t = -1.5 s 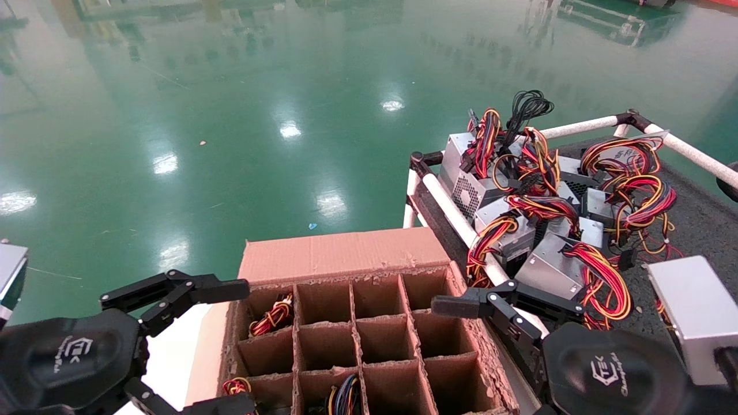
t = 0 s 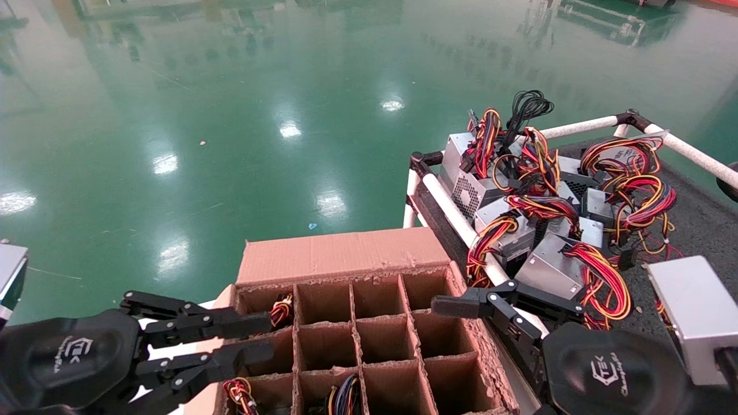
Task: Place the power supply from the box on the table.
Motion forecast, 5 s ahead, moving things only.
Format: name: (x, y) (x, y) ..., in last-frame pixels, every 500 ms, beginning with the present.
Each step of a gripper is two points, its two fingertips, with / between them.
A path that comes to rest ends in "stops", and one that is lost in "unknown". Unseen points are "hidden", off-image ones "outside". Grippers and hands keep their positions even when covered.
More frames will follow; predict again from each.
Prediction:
robot's left gripper: (211, 353)/(211, 324) (213, 341)/(213, 334) (212, 345)/(212, 331) (207, 364)/(208, 316) (194, 387)/(198, 303) (187, 397)/(193, 298) stops
robot's right gripper: outside/(433, 336) outside/(432, 338) outside/(416, 377) outside outside outside/(260, 403) outside/(253, 390) outside/(258, 391) (243, 399)/(250, 388) (237, 405)/(241, 399) (239, 367)/(244, 362)

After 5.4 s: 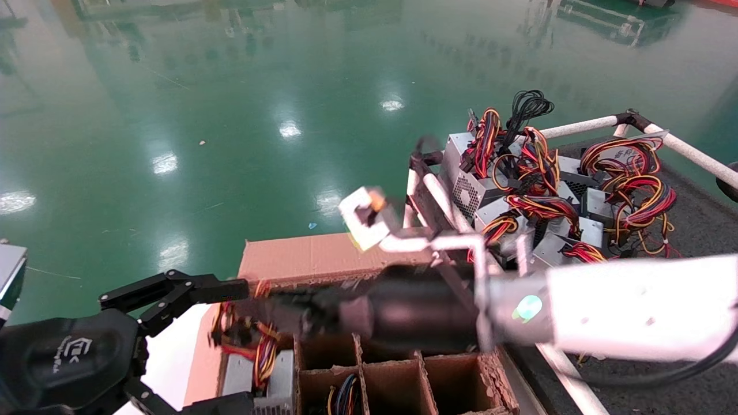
silver power supply with colored cables: (256, 377) (372, 236) (489, 128) (609, 150) (706, 175) (715, 216) (700, 224) (689, 233) (667, 247) (642, 262) (635, 268)
robot's right gripper: (248, 312)/(253, 309) (309, 147)/(313, 149) outside outside outside outside outside outside (730, 143)/(731, 145) (672, 168)/(674, 169) (639, 184)/(642, 184)

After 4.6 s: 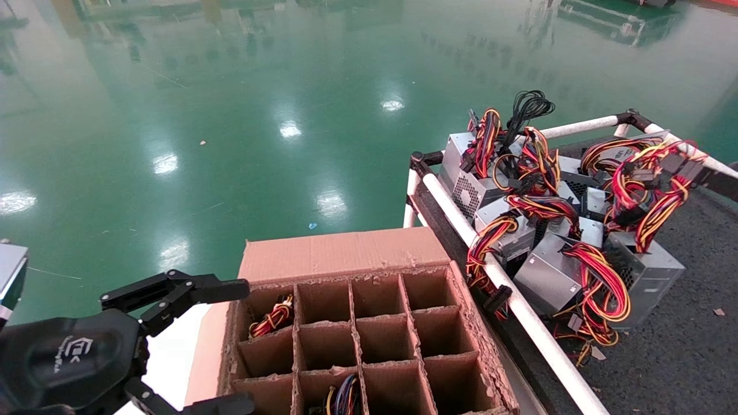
robot's right gripper: (664, 171)/(666, 172) (636, 185)/(639, 186) (634, 187)/(638, 187) (633, 184)/(645, 186) (631, 170)/(652, 170) (598, 181)/(623, 168) (545, 218)/(567, 187) (486, 295)/(501, 238) outside/(436, 330) outside/(427, 350) outside/(431, 341)

